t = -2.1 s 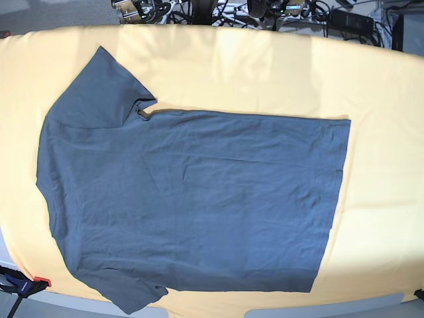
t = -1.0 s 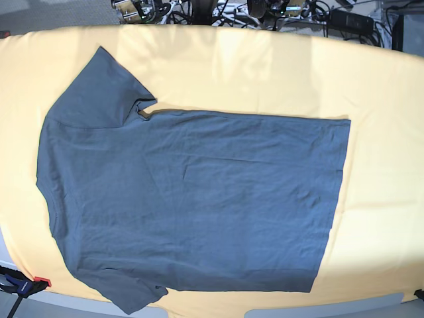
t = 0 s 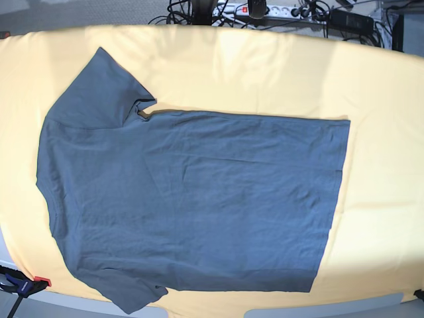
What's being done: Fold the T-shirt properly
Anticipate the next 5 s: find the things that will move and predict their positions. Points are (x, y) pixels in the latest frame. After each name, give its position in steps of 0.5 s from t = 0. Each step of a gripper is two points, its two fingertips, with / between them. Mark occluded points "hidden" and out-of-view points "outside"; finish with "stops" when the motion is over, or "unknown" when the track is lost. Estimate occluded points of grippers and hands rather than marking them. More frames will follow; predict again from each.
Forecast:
blue T-shirt: (182, 195) (182, 195) (182, 195) (182, 195) (182, 195) (182, 195) (182, 195) (181, 195) (181, 195) (181, 189) (180, 173)
robot's left gripper: outside (329, 26)/(329, 26) (343, 60)/(343, 60) (351, 107)/(340, 87) (341, 135)/(336, 112) (333, 136)/(333, 134) (333, 136)/(333, 134) (333, 136)/(332, 134) (333, 136)/(333, 134) (336, 136)/(336, 134) (354, 119)/(354, 117)
robot's right gripper: outside (103, 4)/(102, 5) (102, 54)/(101, 55) (119, 97)/(118, 98) (116, 99)/(115, 100) (112, 93)/(97, 105) (88, 87)/(65, 102) (76, 101)/(55, 113) (70, 109)/(69, 110) (67, 103)/(65, 104) (52, 73)/(51, 74)

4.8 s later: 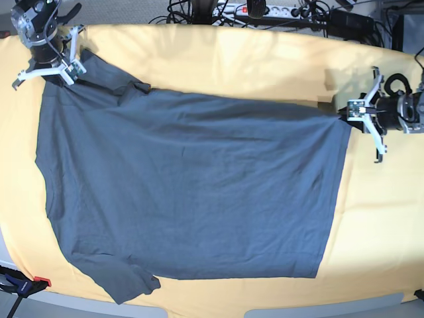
blue T-shirt: (181, 181) (179, 160) (178, 139) (177, 140) (177, 156) (177, 163) (177, 165) stops
robot's left gripper: (341, 119)/(341, 117) (352, 111)/(352, 109) (352, 62)/(352, 60) (354, 75)/(354, 73) (322, 127)/(322, 125) (327, 157)/(326, 156) (328, 172)/(327, 170) (326, 178)/(326, 177) (332, 194)/(331, 192) (335, 208)/(329, 197) (344, 176)/(338, 147)
robot's right gripper: (61, 83)/(60, 84) (50, 56)/(49, 58) (32, 42)/(31, 43) (39, 80)/(38, 81) (46, 119)/(45, 120) (45, 137)/(44, 138) (45, 142)/(44, 143) (45, 142)/(44, 143) (45, 142)/(44, 143) (48, 144)/(30, 154) (77, 112)/(61, 129)

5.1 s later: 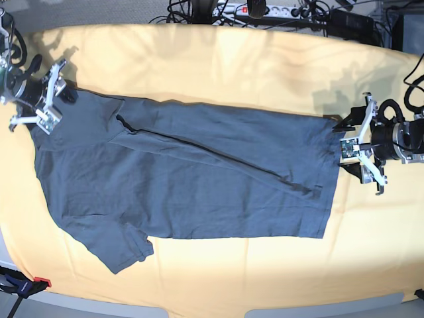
blue T-shirt: (177, 168) (177, 168) (177, 168) (177, 168) (177, 168) (176, 168) (176, 168) (176, 166) (178, 143) (180, 120) (180, 110)
robot's left gripper: (340, 166)/(335, 136) (335, 136)/(334, 109) (342, 138)/(341, 111) (333, 148)/(329, 122) (330, 142)/(330, 140) (330, 148)/(329, 146) (331, 153)/(331, 152) (336, 134)/(335, 133) (349, 119)/(349, 117) (353, 99)/(353, 97) (353, 76)/(353, 74)
robot's right gripper: (77, 102)/(62, 118) (70, 93)/(55, 109) (70, 93)/(55, 109) (69, 95)/(54, 110) (66, 95)/(51, 110) (48, 91)/(33, 107) (39, 100)/(34, 104) (40, 98)/(39, 99) (41, 65)/(40, 67) (24, 43)/(23, 45) (24, 37)/(23, 38)

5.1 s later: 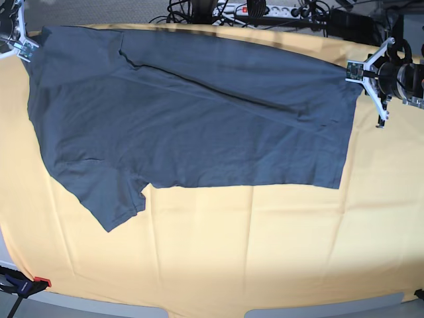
blue T-shirt: (180, 109) (182, 106) (182, 106) (182, 106) (182, 106) (182, 106) (182, 106) (183, 108) (184, 121) (186, 140) (186, 141)
robot's left gripper: (356, 77)/(356, 73) (362, 109)/(359, 85) (391, 199)/(376, 188) (346, 184)/(335, 184) (318, 171)/(318, 171) (318, 172)/(317, 172) (318, 172)/(317, 172) (318, 172)/(317, 172) (324, 202)/(324, 202) (324, 217)/(324, 217) (321, 209)/(321, 209)
robot's right gripper: (27, 34)/(21, 42) (30, 44)/(13, 65) (31, 51)/(13, 72) (30, 70)/(11, 91) (24, 130)/outside (38, 180)/(24, 175) (67, 187)/(54, 181) (83, 189)/(82, 189) (75, 209)/(74, 209) (82, 228)/(81, 228) (81, 224)/(80, 224)

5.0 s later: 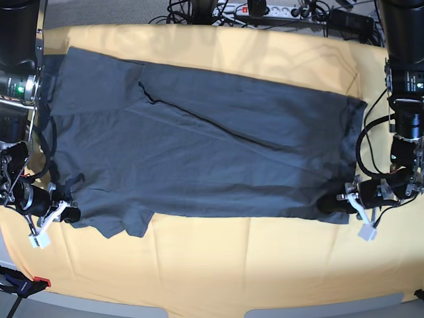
blue T-shirt: (185, 141) (185, 133) (184, 126) (184, 121) (183, 113) (182, 111) stops
robot's left gripper: (322, 209)/(321, 209) (319, 194)/(319, 194) (341, 186)/(341, 186) (344, 160)/(344, 160) (329, 141)/(329, 140) (338, 140)/(337, 140) (349, 141)/(341, 132) (348, 145)/(336, 131) (348, 145)/(336, 131) (348, 146)/(336, 132) (348, 148)/(336, 134)
robot's right gripper: (81, 223)/(80, 223) (73, 186)/(72, 186) (66, 180)/(65, 181) (68, 175)/(67, 175) (64, 159)/(63, 160) (60, 161)/(59, 162) (65, 159)/(55, 164) (87, 180)/(69, 185) (109, 177)/(91, 180) (114, 181)/(113, 181) (121, 124)/(120, 126)

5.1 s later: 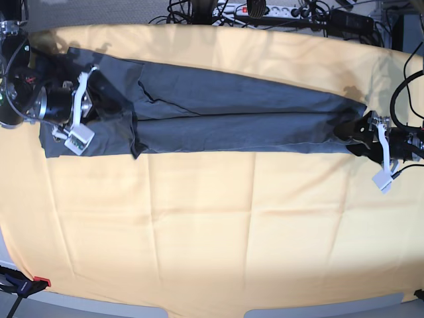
blue T-shirt: (184, 109) (184, 108) (184, 108) (184, 108) (184, 108) (184, 109) (185, 109) (195, 112) (204, 115) (215, 118) (223, 119)
robot's left gripper: (348, 148)/(336, 134) (356, 149)/(344, 134) (371, 153)/(358, 139) (417, 187)/(402, 176) outside/(421, 172) (393, 127)/(380, 128) (364, 123)/(353, 121) (342, 127)/(333, 125) (347, 139)/(346, 139) (387, 150)/(386, 150) (368, 160)/(367, 160)
robot's right gripper: (122, 111)/(121, 112) (106, 81)/(105, 83) (95, 77)/(93, 80) (95, 92)/(89, 105) (97, 112)/(96, 112) (94, 106)/(94, 107) (95, 107)/(94, 108) (95, 107)/(94, 108) (98, 116)/(96, 118) (104, 123)/(96, 128) (118, 122)/(110, 126)

